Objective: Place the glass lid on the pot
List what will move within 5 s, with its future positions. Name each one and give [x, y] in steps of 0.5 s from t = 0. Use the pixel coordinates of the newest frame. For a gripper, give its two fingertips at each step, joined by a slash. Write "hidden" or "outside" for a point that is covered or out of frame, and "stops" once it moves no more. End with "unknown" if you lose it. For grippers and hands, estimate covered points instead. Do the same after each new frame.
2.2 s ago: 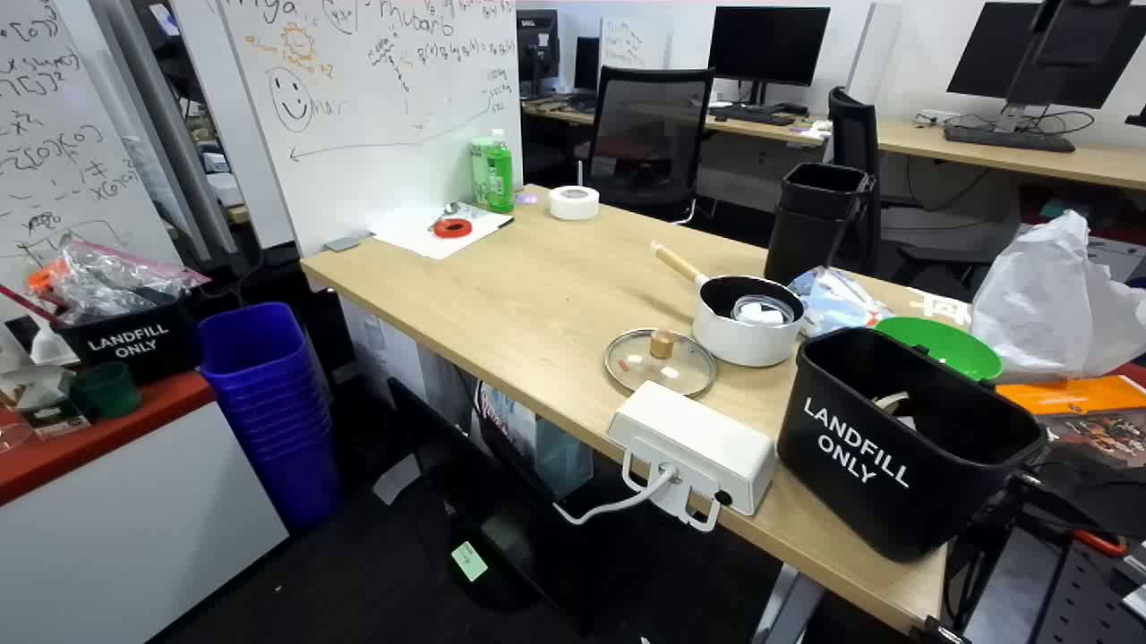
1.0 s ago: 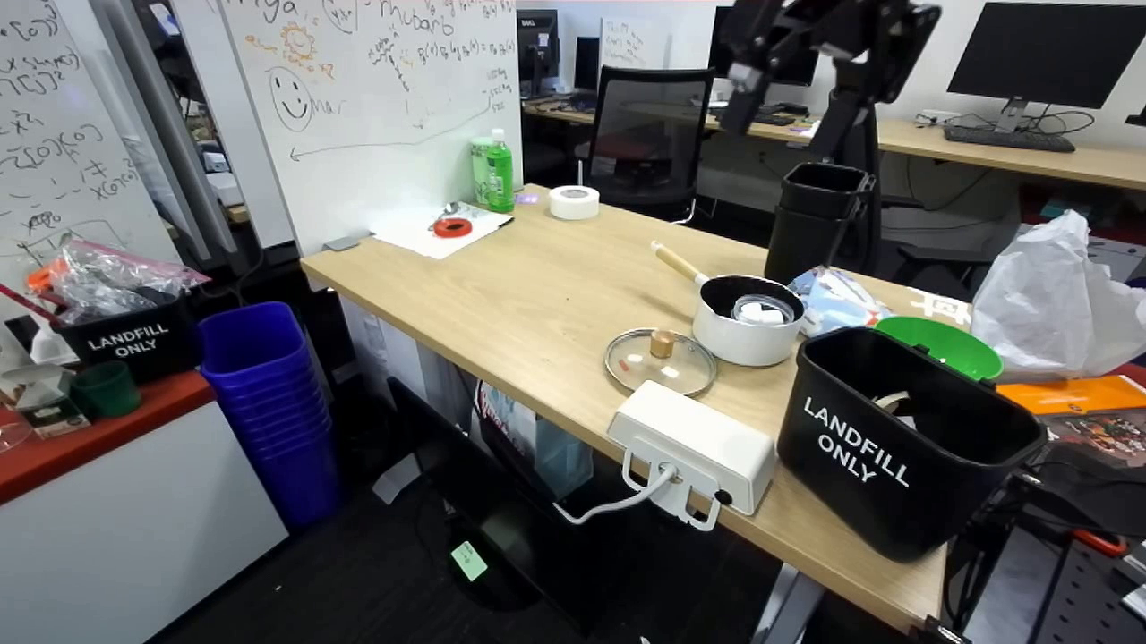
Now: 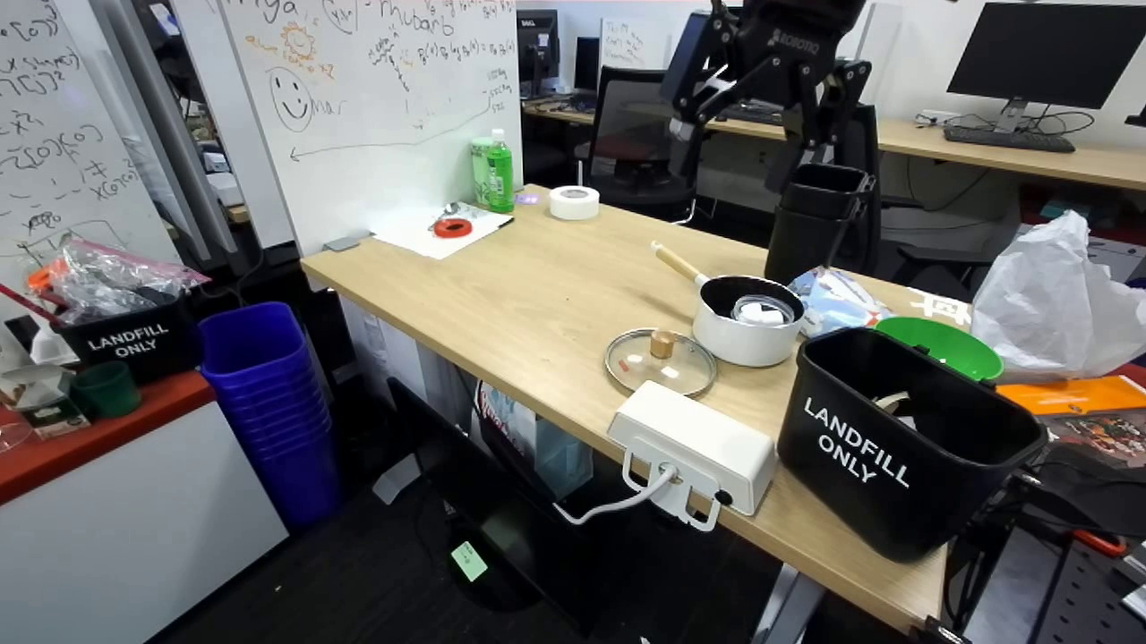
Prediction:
gripper: [767, 187]/[681, 172] [712, 202]/[625, 175] [716, 218]/[643, 194] [715, 216]/[642, 192] [727, 246]/[662, 222] [709, 310]/[652, 289] [706, 309]/[649, 290] [710, 322]/[656, 303] [699, 342]/[651, 321] [689, 345]/[645, 323] [685, 351]/[645, 327]

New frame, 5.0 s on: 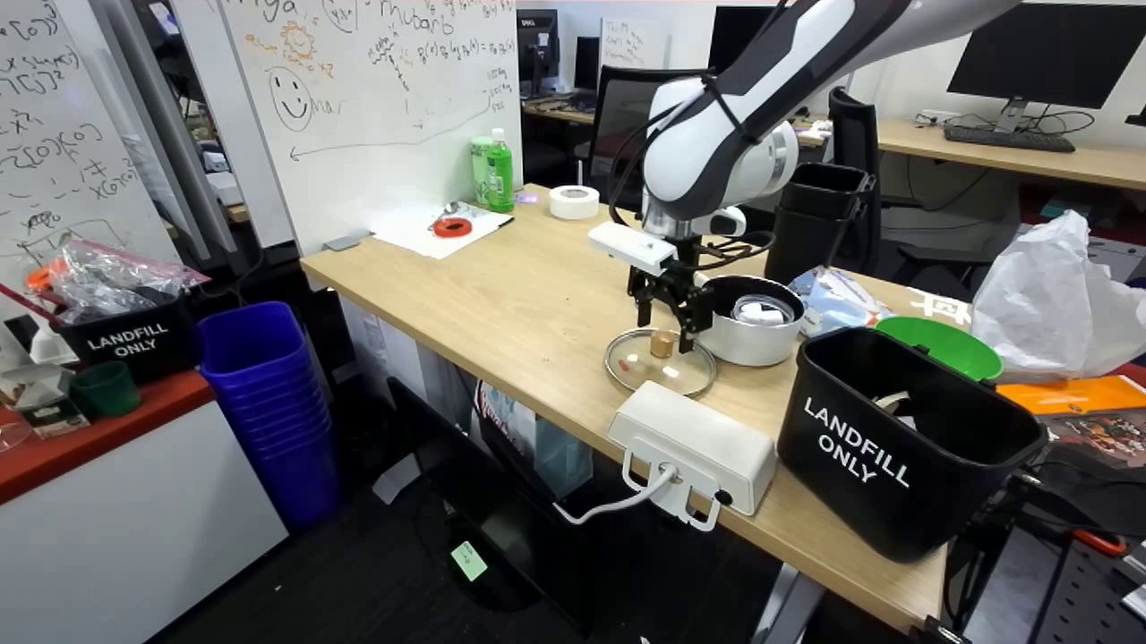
glass lid with wooden knob: [659, 361] [659, 361] [660, 362] [661, 362] [654, 351] [645, 319] [643, 280] [664, 264] [686, 265] [697, 265] [701, 264]
gripper: [685, 351]/[645, 327] [683, 357]/[644, 333] [678, 359]/[650, 341] [670, 355]/[654, 344] [665, 347]/[649, 336] [653, 312]/[636, 301] [650, 269]/[634, 258] [676, 254]/[663, 243] [700, 255]/[691, 245] stops

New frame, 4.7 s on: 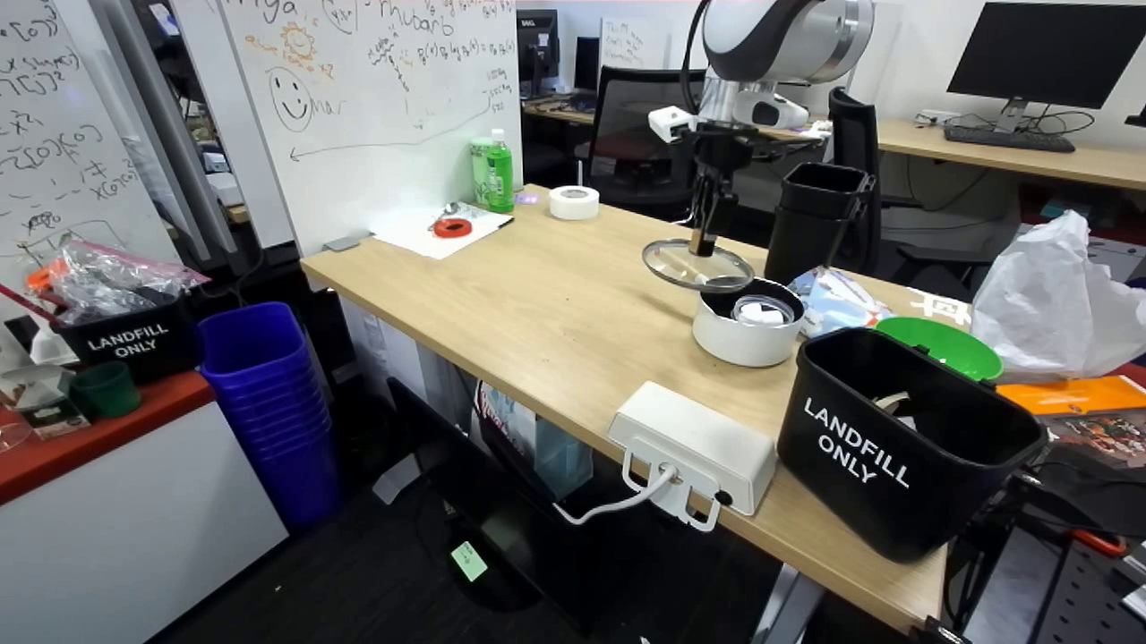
glass lid with wooden knob: [698, 265] [702, 263] [717, 261] [739, 267] [752, 285] [756, 292] stops
gripper: [705, 255]/[698, 245] [706, 256]/[700, 247] [723, 254]/[718, 244] [751, 255]/[747, 246] [762, 273]/[757, 264] [765, 284]/[761, 275] stops

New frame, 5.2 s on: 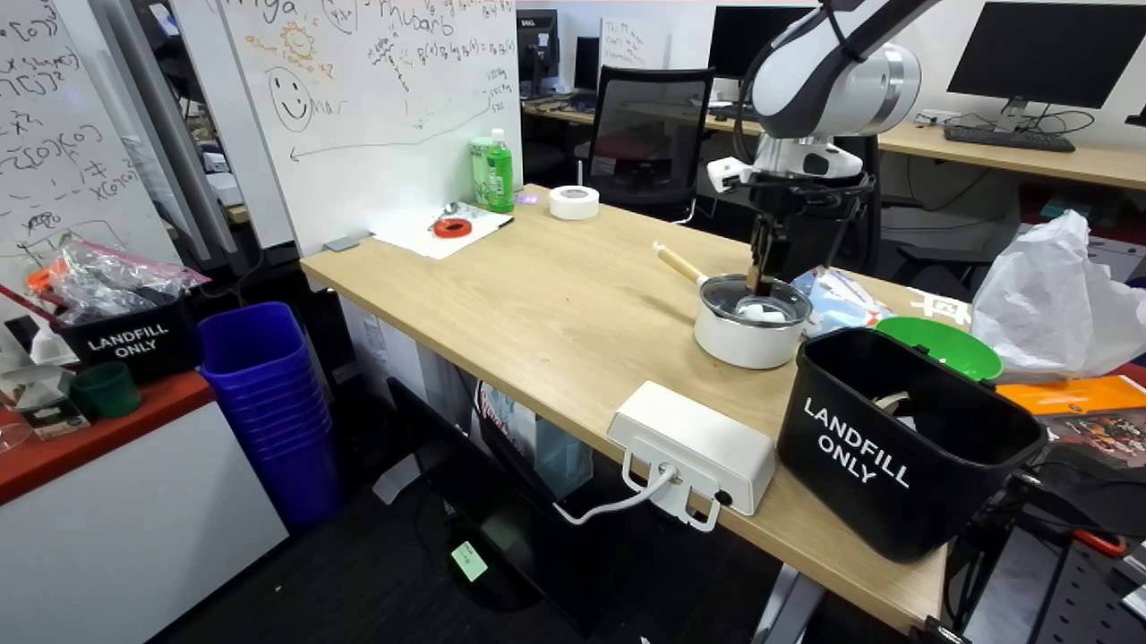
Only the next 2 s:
gripper: [763, 295]/[757, 283] [770, 301]/[759, 282] [762, 300]/[752, 278] [751, 292]/[746, 272] [756, 278]/[751, 252]

